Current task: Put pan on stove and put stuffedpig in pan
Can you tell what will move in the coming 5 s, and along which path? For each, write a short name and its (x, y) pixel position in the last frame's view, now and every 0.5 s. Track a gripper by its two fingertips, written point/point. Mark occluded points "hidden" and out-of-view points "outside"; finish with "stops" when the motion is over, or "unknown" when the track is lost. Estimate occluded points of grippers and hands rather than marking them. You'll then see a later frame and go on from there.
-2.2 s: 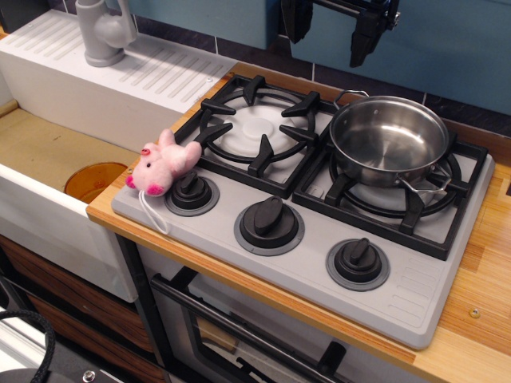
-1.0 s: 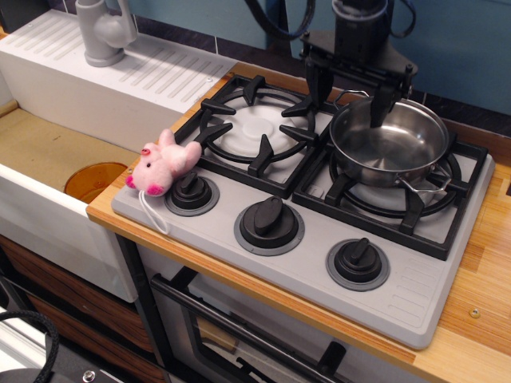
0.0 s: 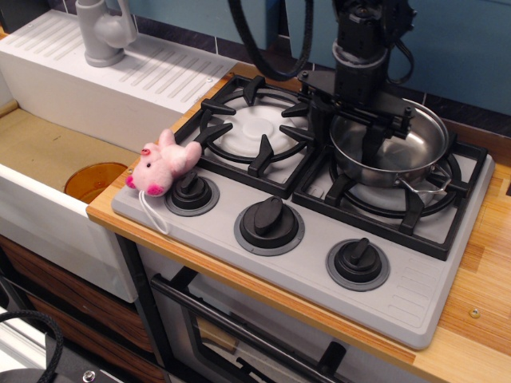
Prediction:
steel pan: (389, 143) (394, 150) (392, 134) (358, 83) (299, 44) (274, 48) (261, 81) (258, 102) (259, 108) stops
black robot gripper: (320, 144)/(366, 164) (327, 144)/(349, 152) (327, 118)/(341, 123) (295, 64)/(309, 70) (242, 26)/(252, 34) (221, 32)/(230, 40) (211, 65)/(219, 73) (204, 61)/(228, 77) (201, 39)/(242, 63) (204, 36)/(246, 63) (156, 44)/(200, 76)

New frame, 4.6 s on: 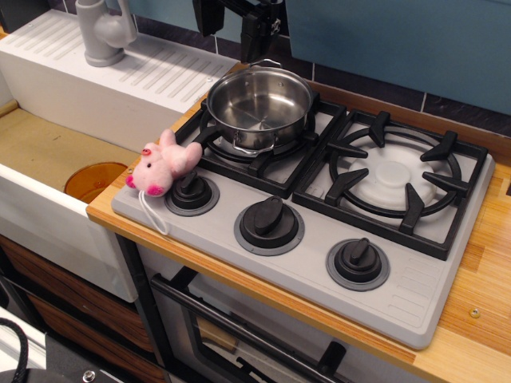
pink stuffed pig: (162, 164) (162, 164) (162, 164) (162, 164) (162, 164) (159, 164) (155, 163) (150, 158) (147, 122) (165, 81) (202, 89)
black robot gripper: (205, 37)/(247, 64) (144, 46)/(189, 78) (122, 78)/(166, 113) (123, 102)/(168, 138) (124, 126)/(171, 162) (127, 148)/(172, 180) (126, 164)/(166, 192) (120, 167)/(153, 190) (114, 131)/(148, 153) (132, 83)/(170, 109) (168, 70)/(211, 94)

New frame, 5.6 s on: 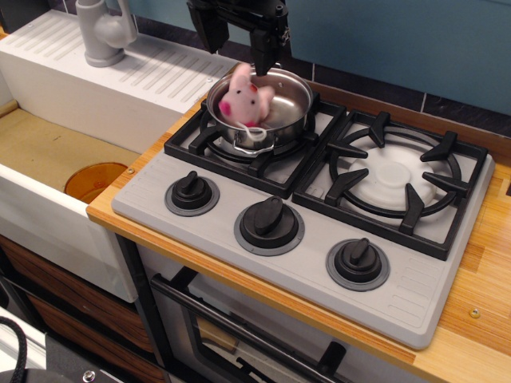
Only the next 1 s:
black robot gripper: (212, 53)/(260, 76) (214, 55)/(265, 80) (218, 52)/(270, 81)

